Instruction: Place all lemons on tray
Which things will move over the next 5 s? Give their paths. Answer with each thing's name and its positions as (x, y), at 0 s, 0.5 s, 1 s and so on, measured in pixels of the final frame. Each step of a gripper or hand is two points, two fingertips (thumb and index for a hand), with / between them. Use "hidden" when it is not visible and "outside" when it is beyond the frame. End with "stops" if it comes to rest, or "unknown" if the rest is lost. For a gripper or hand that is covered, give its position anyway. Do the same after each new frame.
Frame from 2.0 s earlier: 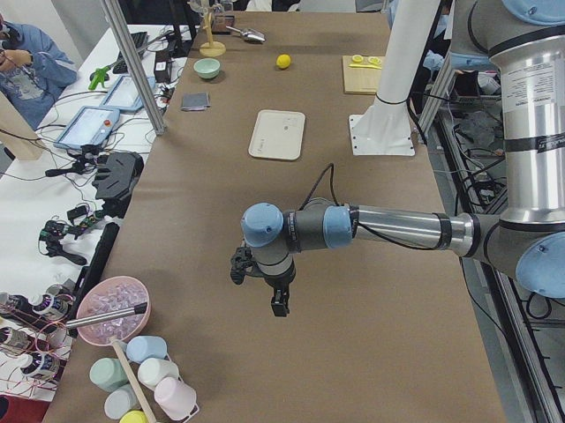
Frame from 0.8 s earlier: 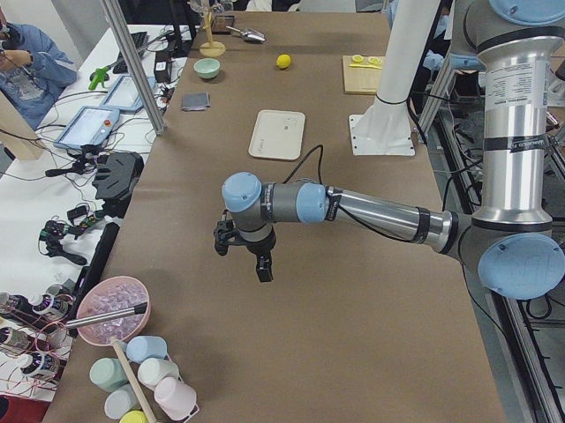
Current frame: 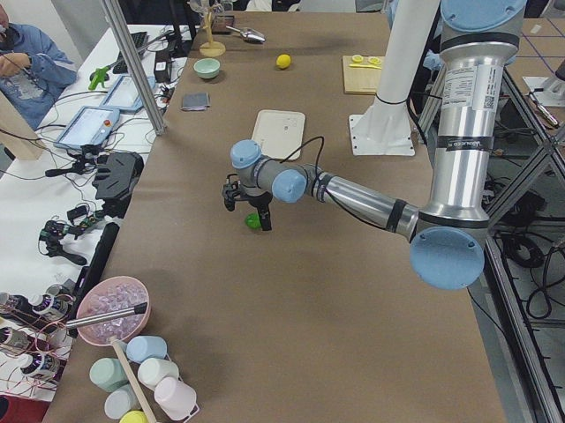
green lime: (255, 220) (255, 220) (255, 220) (255, 220) (254, 217) (254, 214) (255, 198) (260, 163) (265, 133) (270, 130) (271, 133)
robot's left gripper: (269, 230)/(266, 208) (262, 219)/(259, 199) (256, 222)/(256, 203) (258, 229)/(260, 211) (259, 228)/(260, 218) (259, 223)/(260, 213) (261, 205)/(262, 195) (260, 159)/(261, 150) (272, 136)/(272, 128) (278, 133)/(276, 126) (280, 137)/(277, 131)
robot's right gripper: (279, 6)/outside (267, 18)/(270, 11) (267, 39)/(266, 32) (276, 53)/(273, 47) (285, 58)/(280, 51) (288, 61)/(282, 54) (288, 62)/(282, 54) (288, 64)/(283, 57) (282, 57)/(279, 52) (272, 66)/(271, 62) (273, 91)/(274, 86)

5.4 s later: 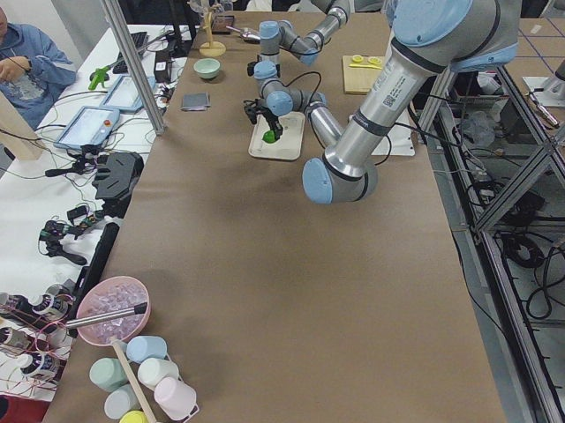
hand on the right: (14, 59)/(7, 63) (14, 59)/(7, 63) (14, 59)/(7, 63) (13, 58)/(6, 62) (12, 57)/(5, 60) (11, 57)/(4, 59) (11, 57)/(4, 59) (14, 64)/(7, 66) (25, 89)/(17, 93) (27, 94)/(18, 99) (22, 87)/(13, 94)
robot's left gripper: (277, 140)/(273, 133) (278, 142)/(271, 130) (277, 153)/(271, 138) (278, 189)/(276, 172) (269, 244)/(270, 223) (271, 270)/(273, 246) (280, 263)/(280, 237) (272, 270)/(273, 242) (268, 303)/(271, 272) (274, 309)/(276, 278) (277, 311)/(279, 279)
robot's right gripper: (272, 107)/(274, 102) (280, 115)/(282, 109) (278, 114)/(281, 106) (256, 75)/(261, 67) (263, 38)/(263, 28) (273, 21)/(273, 12) (277, 9)/(279, 3) (277, 5)/outside stops

